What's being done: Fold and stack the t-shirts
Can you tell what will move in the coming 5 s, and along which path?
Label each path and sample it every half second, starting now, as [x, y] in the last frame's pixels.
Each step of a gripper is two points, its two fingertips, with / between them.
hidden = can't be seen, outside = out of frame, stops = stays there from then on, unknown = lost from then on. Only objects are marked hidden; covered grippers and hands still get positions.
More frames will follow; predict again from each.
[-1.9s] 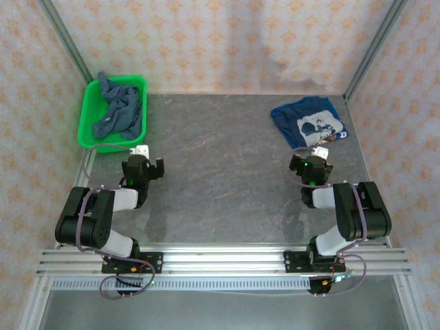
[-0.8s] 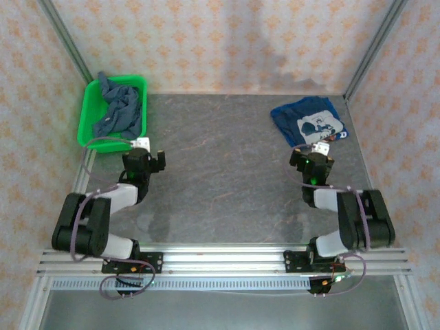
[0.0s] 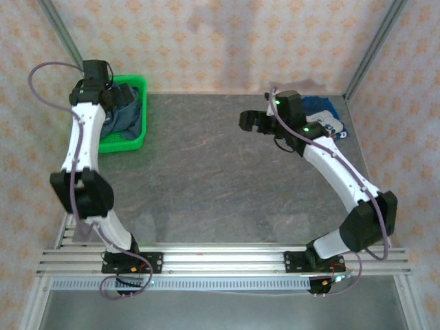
grey-blue t-shirt: [120, 110] [120, 110] [127, 90] [134, 70] [150, 71] [179, 104] [208, 137] [226, 156] [227, 156] [227, 155] [227, 152]
robot's left gripper: [99, 105]/[124, 96] [118, 117]/[134, 110] [123, 114]/[124, 113] [111, 64]/[111, 64] [185, 5]/[185, 5] [207, 105]/[207, 105] [174, 136]/[191, 119] [185, 179]/[202, 172] [201, 186]/[215, 182] [210, 175]/[210, 175] [191, 151]/[191, 151]
robot's right gripper: [243, 119]/[266, 120] [213, 130]/[234, 134] [214, 131]/[235, 137] [215, 122]/[237, 128] [249, 103]/[268, 115] [268, 116]/[287, 129] [263, 145]/[284, 154] [260, 174]/[280, 180] [258, 172]/[278, 179] [258, 182]/[274, 188] [271, 174]/[271, 174]

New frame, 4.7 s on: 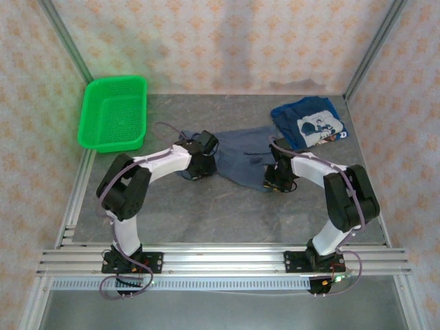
grey-blue t-shirt: [228, 155] [226, 150] [224, 138] [218, 96] [227, 96] [243, 96] [241, 105] [214, 131] [201, 148] stops
robot's left gripper: [208, 173]/[208, 173] [174, 134]/[174, 134] [156, 101]/[156, 101] [129, 46]/[129, 46] [92, 43]/[92, 43] [138, 40]/[138, 40] [170, 12]/[170, 12] [140, 85]/[149, 76] [135, 102]/[155, 86] [128, 178]/[148, 160] [142, 185]/[157, 170]
robot's right gripper: [266, 185]/[273, 188] [283, 154]/[283, 154] [305, 115]/[305, 115] [326, 62]/[326, 62] [372, 40]/[372, 40] [350, 37]/[350, 37] [330, 41]/[330, 41] [195, 158]/[195, 158] [167, 172]/[167, 172] [171, 160]/[180, 172] [232, 147]/[247, 157]

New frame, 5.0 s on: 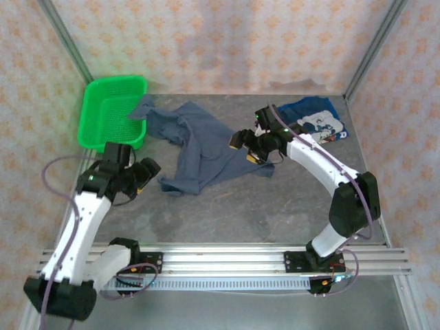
grey-blue t-shirt: [201, 146] [201, 146] [201, 146] [201, 146] [203, 143] [201, 133] [222, 97] [220, 83] [217, 98] [230, 111] [237, 38]
robot's left gripper: [142, 186]/[156, 171] [154, 177]/[170, 174] [152, 176]/[167, 177] [163, 173]/[163, 173] [157, 152]/[157, 152] [144, 136]/[144, 136] [124, 33]/[124, 33] [98, 13]/[98, 13] outside [153, 27]/[153, 27] outside
robot's right gripper: [232, 146]/[247, 157] [248, 150]/[264, 159] [253, 151]/[268, 160] [269, 155]/[283, 165] [270, 170]/[276, 174] [281, 148]/[281, 148] [320, 49]/[320, 49] [341, 42]/[341, 42] [354, 47]/[354, 47] [312, 43]/[312, 43] [341, 4]/[341, 4]

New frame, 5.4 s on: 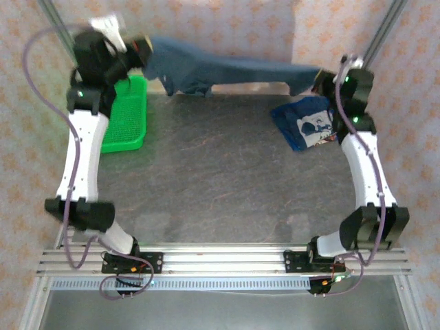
grey-blue t-shirt: [220, 69] [222, 142] [223, 158] stops
robot's left gripper: [145, 40]/[145, 40] [142, 177]/[143, 177] [117, 195]/[137, 176] [144, 196]/[163, 181] [153, 203]/[164, 194] [156, 205]/[164, 199] [161, 198]/[161, 198] [157, 198]/[162, 194] [156, 200]/[162, 197] [157, 203]/[161, 201] [160, 203]/[160, 203]
robot's right gripper: [322, 72]/[322, 72] [312, 170]/[312, 170] [318, 178]/[332, 192] [298, 178]/[313, 192] [305, 184]/[319, 199] [309, 185]/[322, 200] stops

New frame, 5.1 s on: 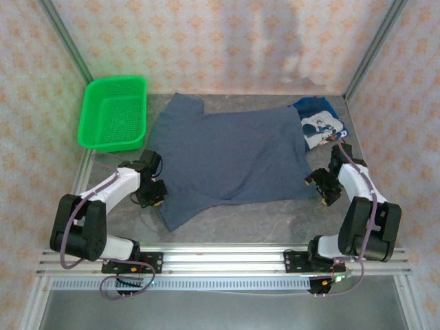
grey-blue t-shirt: [223, 158] [223, 158] [223, 157] [223, 157] [221, 153] [218, 153] stops
robot's left gripper: [160, 201]/[160, 201] [161, 191]/[161, 191] [162, 190]/[162, 190] [161, 188]/[161, 188] [147, 183]/[147, 183] [143, 183]/[143, 183] [142, 184]/[142, 184] [141, 185]/[141, 185] [141, 187]/[141, 187] stops
robot's right gripper: [310, 185]/[322, 199] [311, 186]/[324, 200] [313, 187]/[325, 200] [310, 188]/[318, 198] [314, 190]/[316, 191] [319, 184]/[326, 191] [292, 193]/[297, 203] [294, 193]/[297, 198] [299, 176]/[299, 176] [303, 178]/[303, 178] [297, 173]/[297, 173]

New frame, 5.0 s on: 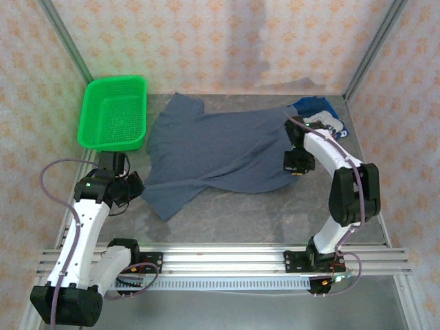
robot's left gripper: [138, 189]/[138, 189] [137, 193]/[137, 193] [138, 196]/[138, 196] [138, 196]/[138, 196] [138, 196]/[138, 196] [138, 196]/[138, 196] [133, 189]/[133, 189] [132, 196]/[132, 196] [137, 191]/[137, 191] [140, 168]/[140, 168] [149, 147]/[149, 147]
robot's right gripper: [297, 173]/[297, 173] [272, 176]/[272, 176] [271, 167]/[281, 169] [269, 177]/[275, 186] [268, 175]/[273, 183] [275, 175]/[275, 175] [299, 170]/[299, 170] [313, 195]/[313, 195] [313, 186]/[313, 186] [308, 171]/[308, 171] [306, 168]/[306, 168]

